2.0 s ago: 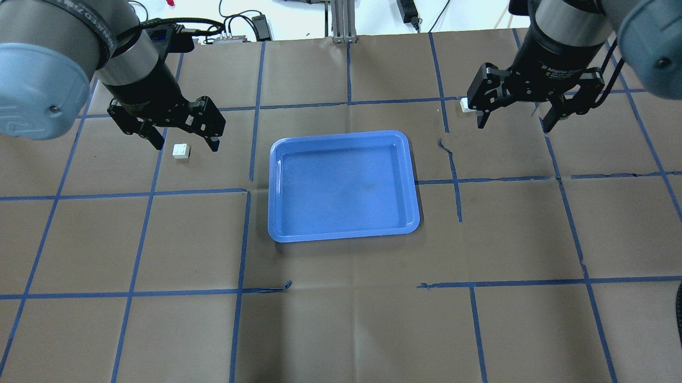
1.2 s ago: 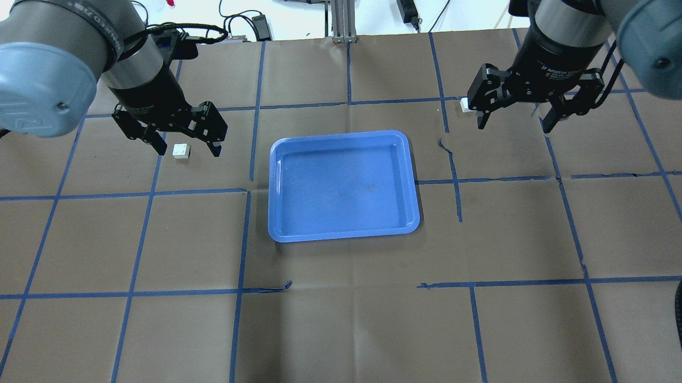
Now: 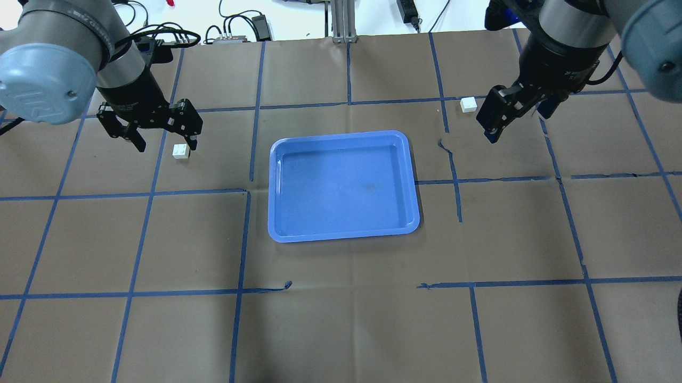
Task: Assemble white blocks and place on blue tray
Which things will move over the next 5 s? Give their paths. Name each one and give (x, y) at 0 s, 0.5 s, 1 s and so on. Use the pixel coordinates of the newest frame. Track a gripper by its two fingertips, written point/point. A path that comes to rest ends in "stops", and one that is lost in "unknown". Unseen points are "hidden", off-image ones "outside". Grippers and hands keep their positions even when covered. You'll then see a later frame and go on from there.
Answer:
white block: (181, 151) (181, 151) (181, 151) (181, 151) (181, 151) (181, 151) (181, 151) (181, 151) (181, 150) (185, 148) (206, 146)
robot's left gripper: (145, 149)/(192, 147) (145, 146)/(188, 143) (145, 145)/(186, 143) (146, 149)/(184, 147) (154, 150)/(190, 148) (164, 152)/(198, 149) (164, 144)/(196, 142) (167, 149)/(197, 147) (168, 150)/(195, 148) (175, 146)/(188, 146) (208, 145)/(221, 148)
robot's right gripper: (491, 137)/(540, 115) (498, 141)/(524, 104) (513, 113)/(519, 75) (521, 78)/(517, 45) (502, 83)/(496, 53) (483, 97)/(474, 68) (480, 107)/(470, 80) (479, 117)/(469, 91) (475, 118)/(466, 92) (472, 120)/(464, 97) (470, 115)/(465, 99)

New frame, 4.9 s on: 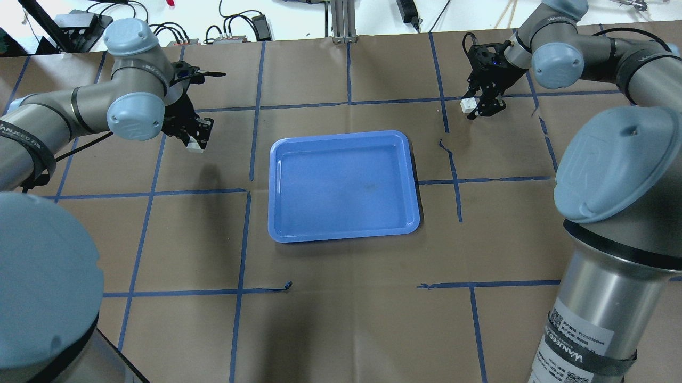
white block: (195, 144) (239, 153) (280, 158) (321, 163) (329, 178) (332, 187) stops
white block: (468, 104) (468, 104) (470, 99) (473, 93) (477, 86) (470, 96) (465, 113) (465, 119) (465, 119) (464, 119) (444, 122)
robot's left gripper: (196, 143)/(210, 145) (240, 151)/(251, 159) (279, 158)/(283, 171) (317, 157)/(318, 170) (331, 177)/(332, 190) (330, 183)/(331, 196) (332, 181)/(332, 194) (332, 178)/(333, 199) (332, 170)/(334, 199) (312, 149)/(317, 183) (252, 134)/(262, 171)
robot's right gripper: (470, 116)/(465, 100) (470, 112)/(466, 99) (470, 108)/(467, 98) (473, 99)/(471, 88) (479, 89)/(478, 77) (468, 101)/(467, 88) (464, 125)/(462, 111) (464, 128)/(463, 113) (464, 128)/(462, 113) (463, 127)/(461, 113) (431, 132)/(431, 118)

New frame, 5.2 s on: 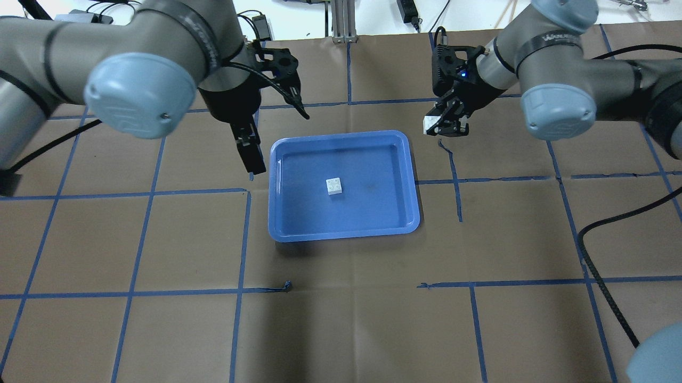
white block: (430, 124) (369, 141) (362, 154) (357, 172) (353, 180) (350, 182) (348, 182) (348, 182) (347, 183) stops
robot's left gripper: (226, 136)/(237, 174) (188, 141)/(222, 170) (164, 146)/(220, 147) (165, 154)/(222, 152) (164, 150)/(221, 147) (161, 149)/(218, 146) (159, 149)/(217, 146) stops
robot's right gripper: (407, 135)/(407, 121) (367, 149)/(368, 135) (358, 163)/(359, 151) (356, 180)/(357, 167) (350, 189)/(350, 176) (348, 188)/(349, 176) (348, 188)/(348, 176) (347, 188)/(348, 176) (344, 190)/(345, 177) stops

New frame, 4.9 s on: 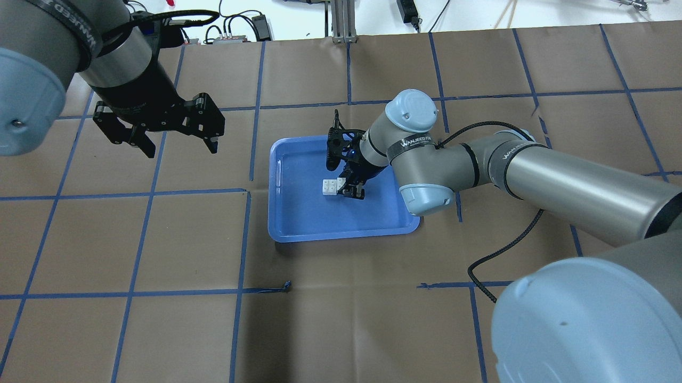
robot's right gripper: (342, 192)/(343, 179) (342, 192)/(343, 180) (342, 193)/(343, 178) (342, 198)/(346, 166) (346, 186)/(350, 153) (374, 176)/(382, 145) (410, 162)/(429, 132) (440, 135)/(478, 115) (474, 102)/(531, 100) (485, 99)/(545, 99) (477, 101)/(537, 102)

